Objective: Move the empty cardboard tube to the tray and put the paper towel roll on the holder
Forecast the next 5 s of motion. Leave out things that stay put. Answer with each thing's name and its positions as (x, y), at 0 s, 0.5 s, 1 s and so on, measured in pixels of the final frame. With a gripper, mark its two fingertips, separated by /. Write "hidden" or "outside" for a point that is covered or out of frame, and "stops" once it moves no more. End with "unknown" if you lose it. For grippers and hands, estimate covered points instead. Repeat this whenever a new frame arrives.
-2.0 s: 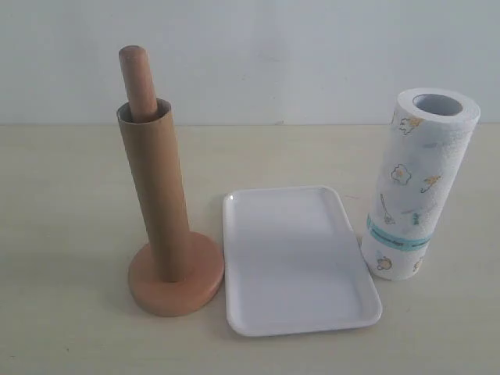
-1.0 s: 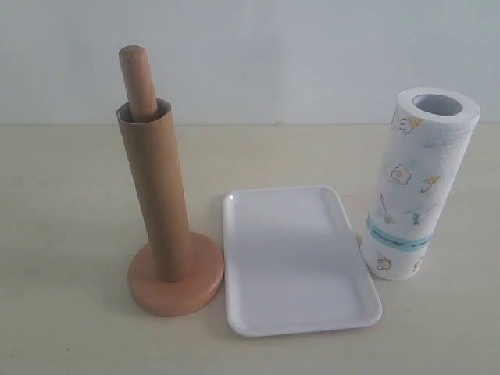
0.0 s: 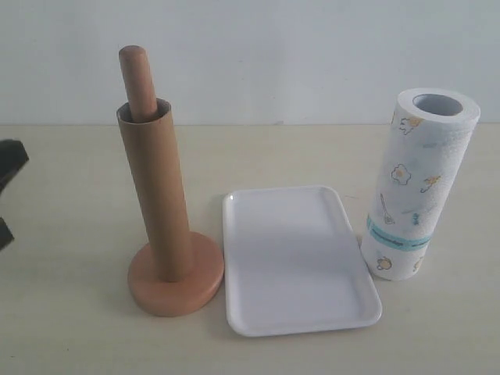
brown cardboard tube: (158, 192) (158, 192) (158, 192) (156, 191) (154, 188) (125, 84) (101, 14) (142, 20) (272, 49) (330, 79) (325, 89)
robot's left gripper: (20, 143)/(23, 144) (104, 203)/(145, 249) (115, 165)/(156, 207) (154, 162)/(191, 202) (163, 173)/(183, 193) (135, 58)/(159, 79) outside outside outside (352, 5)/(406, 4) (345, 38)/(393, 50)

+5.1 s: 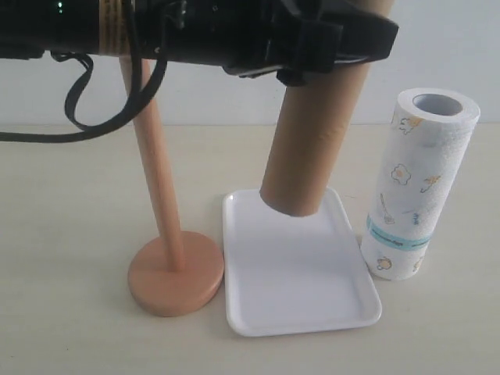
brown cardboard tube: (324, 91) (257, 57) (250, 70) (271, 100) (292, 132) (305, 167) (306, 187) (307, 196) (305, 207) (300, 221) (294, 233)
robot's left gripper: (348, 26)/(396, 39) outside (254, 17)/(297, 35) (270, 63)/(314, 60) (297, 126)/(339, 128) (303, 157)/(343, 156) (295, 175)/(333, 164) (293, 178)/(328, 160) (291, 200)/(323, 178) (281, 212)/(312, 190) (276, 227)/(308, 208)

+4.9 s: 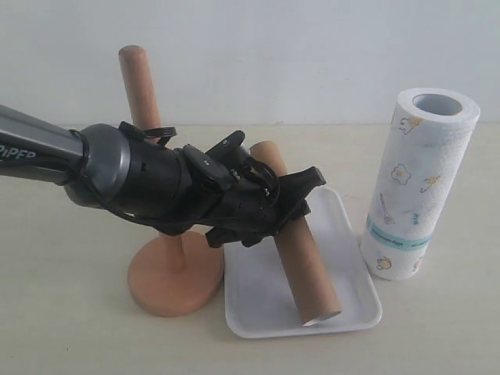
brown cardboard tube: (295, 233) (293, 232) (291, 230) (296, 229) (312, 226) (329, 223) (338, 222) stops
robot's left gripper: (277, 227)/(308, 209) (272, 222)/(303, 204) (271, 220)/(302, 203) (268, 223)/(309, 204) (268, 222)/(310, 205) (291, 184)/(335, 165) outside outside (108, 120)/(110, 122) outside outside

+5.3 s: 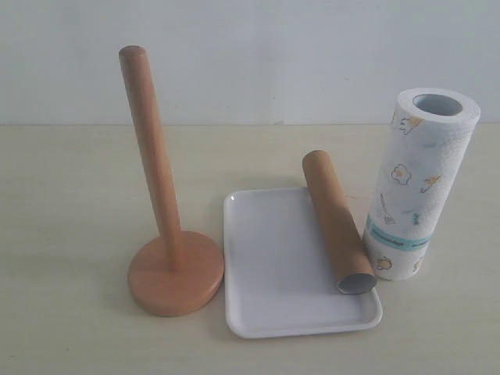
robot's right gripper: outside outside outside outside outside outside outside outside (488, 194)/(491, 194) (432, 154)/outside (389, 165)/(453, 167)

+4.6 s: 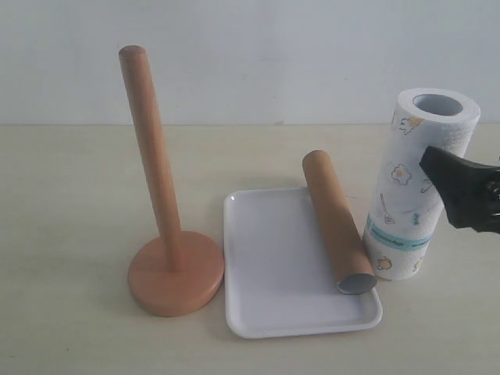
white printed paper towel roll: (417, 183) (417, 183) (417, 183) (390, 134) (355, 74) (290, 42) (180, 52) (117, 76) (128, 117) (140, 150) (155, 175)
robot's right gripper: (424, 158)/outside (384, 171)/(445, 173) (380, 176)/(429, 173) (392, 144)/(445, 137) outside outside outside (50, 24)/(135, 9) (71, 116)/(142, 92) (91, 160)/(154, 133) (110, 169)/(172, 142)

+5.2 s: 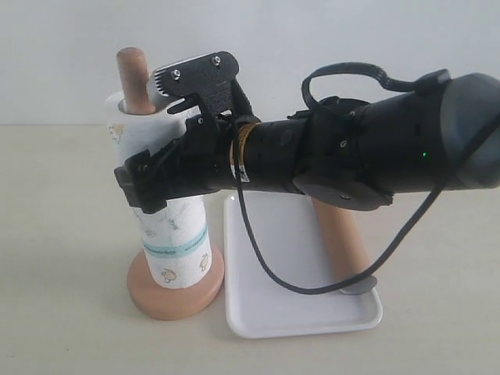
robot's right gripper: (119, 177)/(184, 147) (110, 78)/(189, 50) outside (399, 50)/(421, 35) (438, 64)/(441, 62) (438, 64)/(441, 62) (426, 70)/(429, 68) (367, 244)/(369, 242) (403, 236)/(406, 235) outside outside

